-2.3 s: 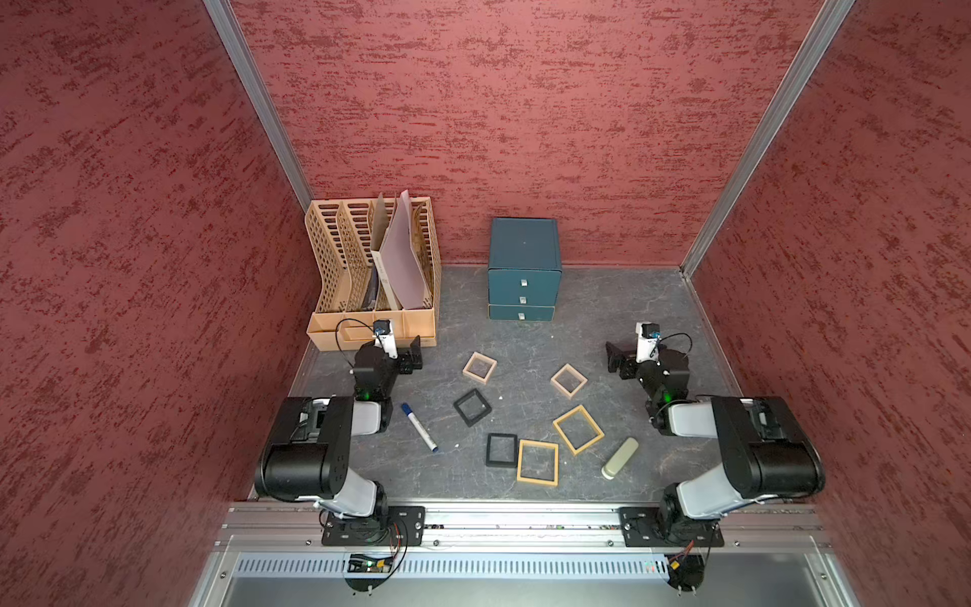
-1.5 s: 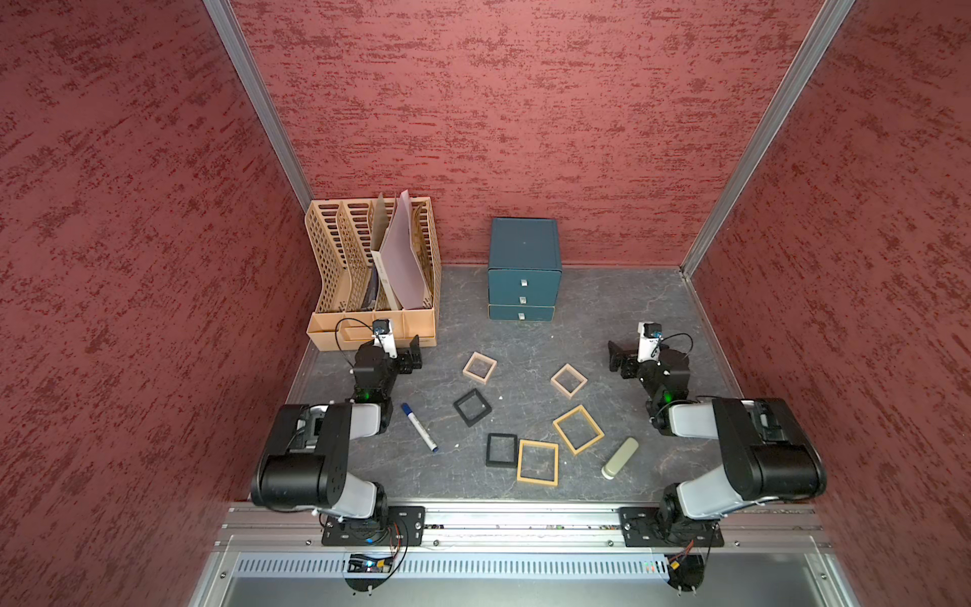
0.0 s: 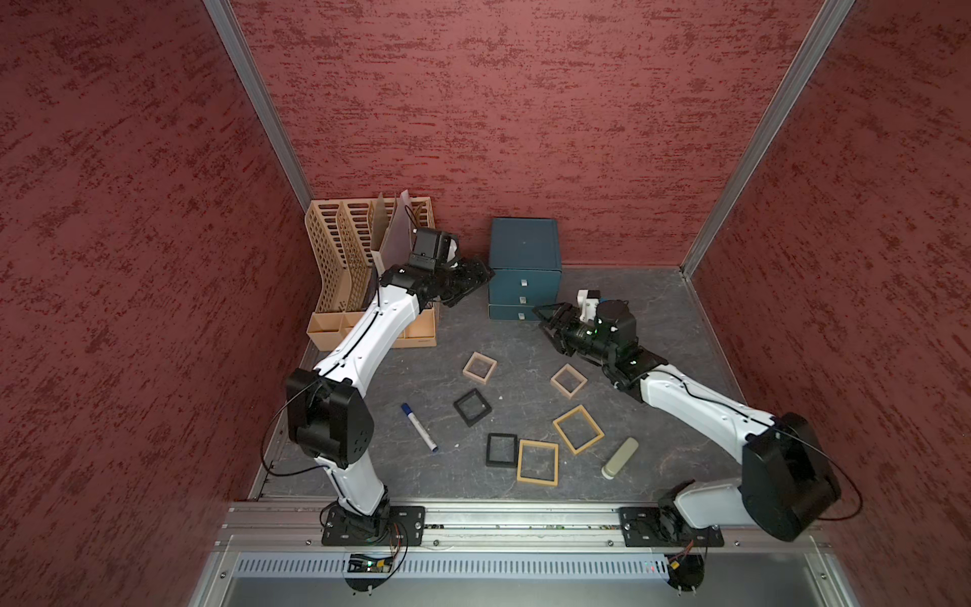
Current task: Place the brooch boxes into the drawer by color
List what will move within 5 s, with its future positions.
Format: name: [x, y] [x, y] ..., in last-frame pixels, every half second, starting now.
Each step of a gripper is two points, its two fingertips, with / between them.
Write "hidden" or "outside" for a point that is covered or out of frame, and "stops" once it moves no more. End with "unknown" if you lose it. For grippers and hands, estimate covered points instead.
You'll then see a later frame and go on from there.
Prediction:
robot's left gripper: [469, 289]/[493, 273] [477, 268]/[496, 254] [481, 270]/[499, 258] [490, 268]/[502, 258] stops
robot's right gripper: [534, 308]/[540, 323] [530, 284]/[531, 298] [527, 288]/[527, 302] [530, 283]/[529, 296] [532, 276]/[531, 286] [531, 279]/[530, 287] [529, 279]/[529, 281] [530, 280]/[530, 281] [530, 290]/[530, 290] [530, 306]/[530, 307] [528, 318]/[528, 319]

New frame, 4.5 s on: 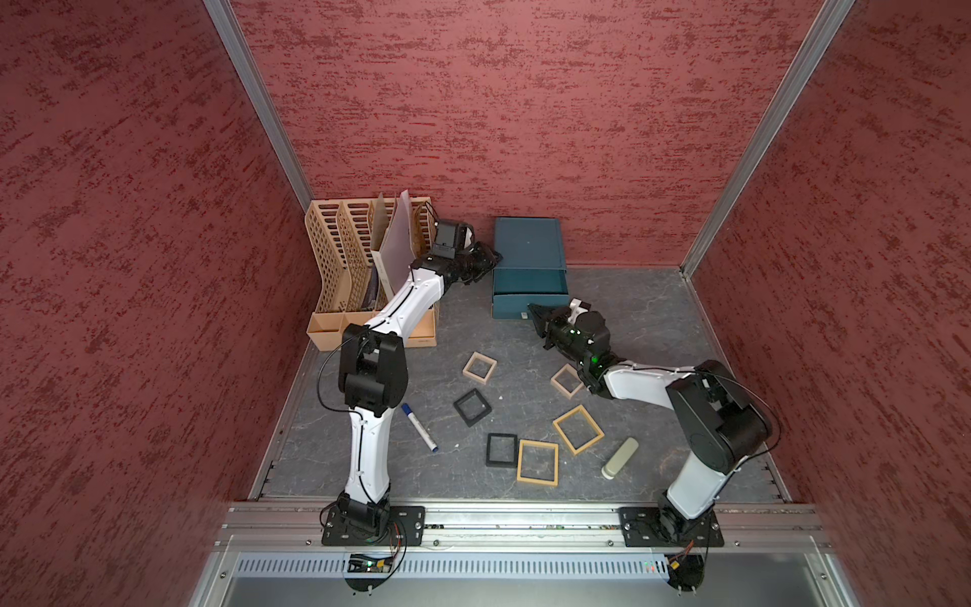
robot's left gripper: [493, 266]/[502, 258] [493, 266]/[502, 258] [493, 266]/[502, 258] [492, 267]/[502, 258] [489, 271]/[502, 259] [483, 273]/[499, 260] [467, 276]/[485, 261] [464, 287]/[483, 272] stops
robot's right gripper: [530, 306]/[530, 307] [528, 318]/[528, 319] [527, 325]/[527, 326] [529, 319]/[527, 334] [539, 314]/[540, 339] [549, 327]/[567, 350] [562, 358]/[599, 361] [559, 392]/[588, 370] [559, 390]/[583, 367] stops

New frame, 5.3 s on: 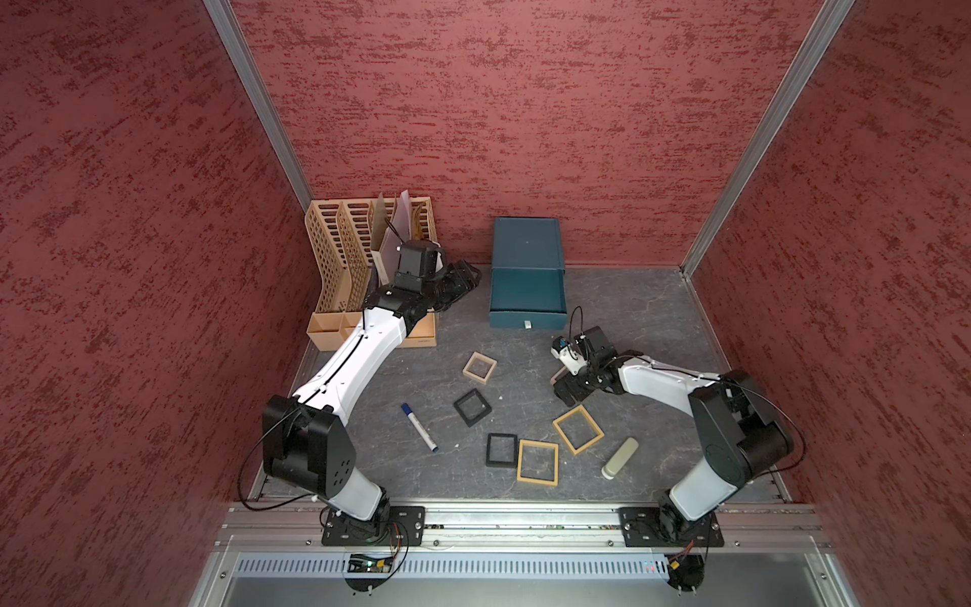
small beige square brooch box: [569, 381] [569, 381] [571, 378] [569, 356] [564, 323] [559, 289] [552, 288] [545, 296] stops
robot's left gripper: [462, 289]/[481, 274] [462, 287]/[481, 272] [461, 288]/[480, 274] [459, 302]/[479, 289] [460, 307]/[481, 294] stops
robot's right gripper: [557, 393]/[580, 374] [560, 392]/[580, 376] [562, 390]/[581, 376] [572, 380]/[595, 369] [590, 325]/[619, 320] [560, 283]/[591, 282] [530, 291]/[559, 292] [531, 298]/[559, 300] stops

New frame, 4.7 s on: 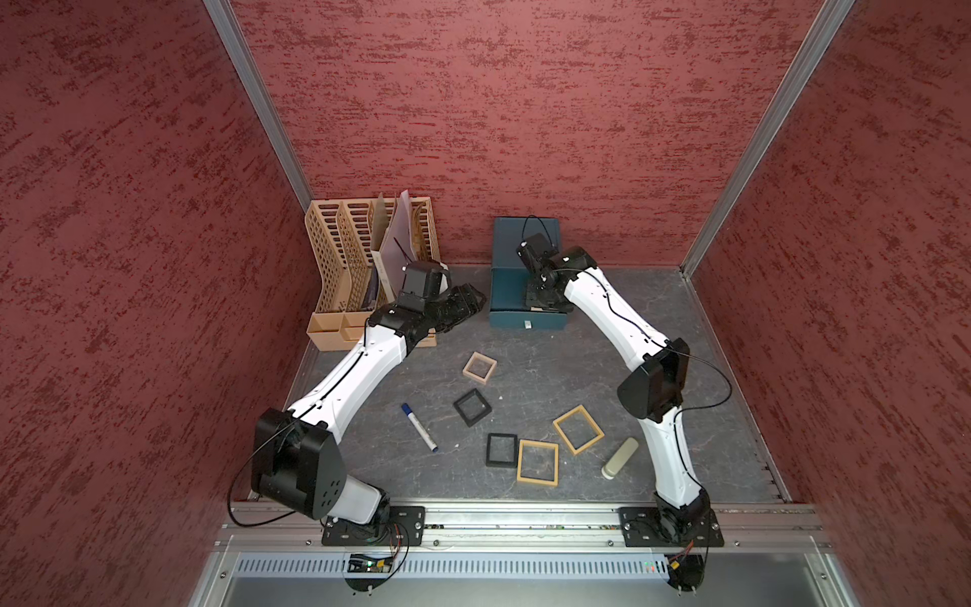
robot's left gripper: [465, 311]/[485, 298] [465, 311]/[485, 298] [464, 311]/[485, 298] [464, 311]/[485, 298] [457, 317]/[481, 307] [460, 355]/[493, 358] [457, 382]/[491, 390] [460, 375]/[492, 388] [463, 368]/[495, 380] stops
robot's right gripper: [534, 301]/[561, 303] [535, 301]/[561, 303] [534, 301]/[561, 303] [531, 298]/[563, 301] [534, 266]/[567, 270] [562, 290]/[603, 294] [578, 307]/[618, 311] stops

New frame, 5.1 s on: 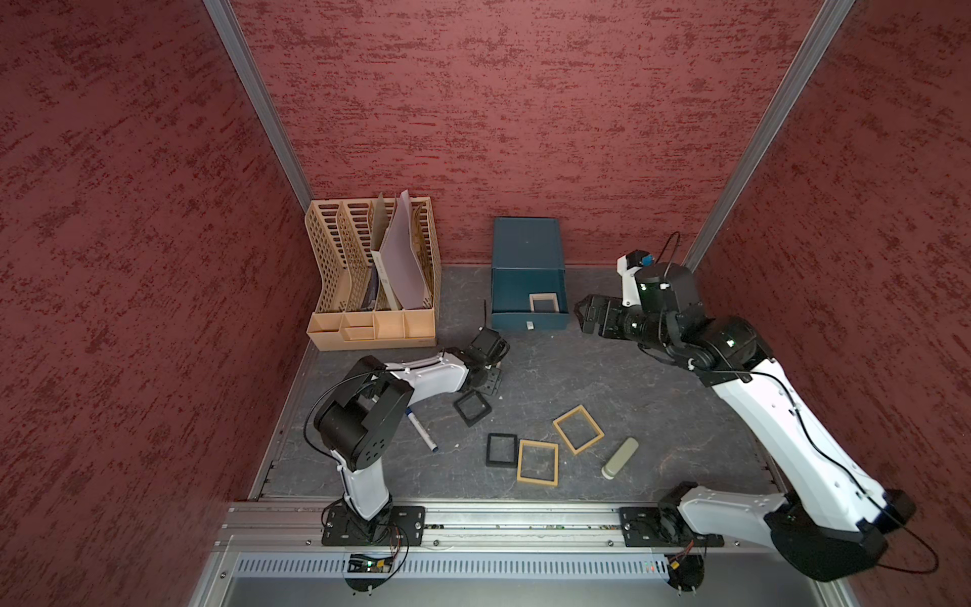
small beige square brooch box: [485, 367] [479, 370] [461, 354] [485, 300] [502, 291] [512, 293] [520, 295] [518, 296] [516, 298] stops
robot's left gripper: [469, 373]/[493, 382] [461, 371]/[486, 380] [438, 357]/[468, 361] [460, 305]/[492, 306] [496, 294]/[527, 293] [502, 300]/[530, 300] [498, 296]/[527, 296] [497, 298]/[525, 298] [495, 298]/[524, 298] [501, 293]/[534, 292] [471, 254]/[499, 242]
robot's right gripper: [576, 308]/[615, 312] [575, 307]/[614, 312] [572, 308]/[611, 314] [571, 308]/[610, 315] [575, 311]/[614, 319] [578, 313]/[618, 322] [578, 315]/[618, 324] [578, 317]/[617, 326] [578, 317]/[618, 326] [577, 316]/[614, 325] [559, 328]/[577, 336]

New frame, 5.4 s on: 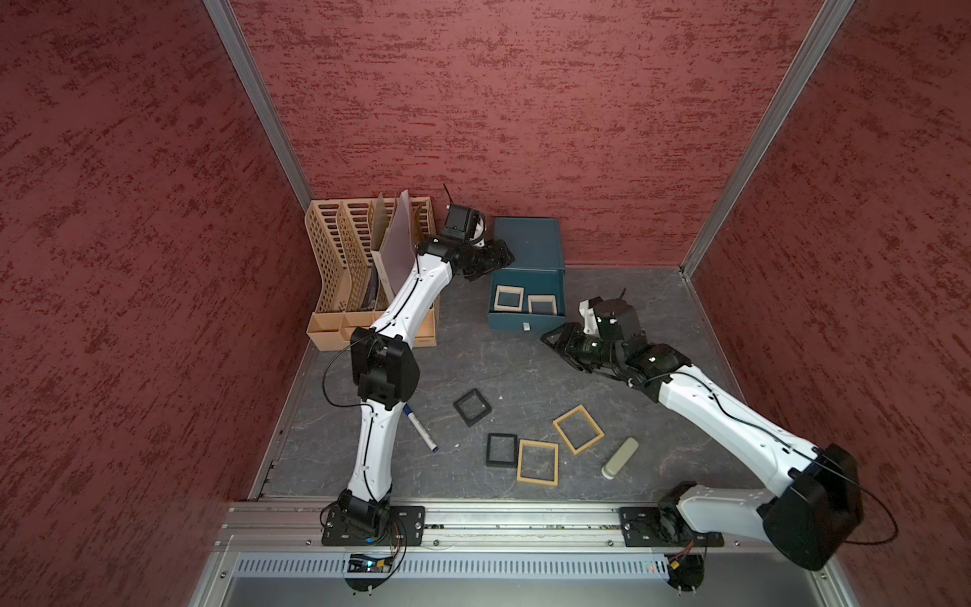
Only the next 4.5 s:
teal drawer: [526, 300] [526, 300] [526, 300] [525, 296] [526, 291] [527, 285] stops
small beige square brooch box: [542, 307] [542, 307] [541, 306] [539, 300] [539, 290] [541, 279] hidden hidden hidden hidden
small beige square brooch box: [508, 299] [508, 299] [508, 299] [507, 292] [507, 284] [510, 276] hidden hidden hidden hidden
robot's right gripper: [542, 338]/[552, 347] [534, 333]/[542, 343] [525, 327]/[528, 338] [527, 310]/[528, 318] [523, 300]/[524, 304] [529, 297]/[529, 298] [529, 281]/[529, 282] [529, 280]/[529, 281] [528, 277]/[528, 278] [537, 277]/[534, 295]

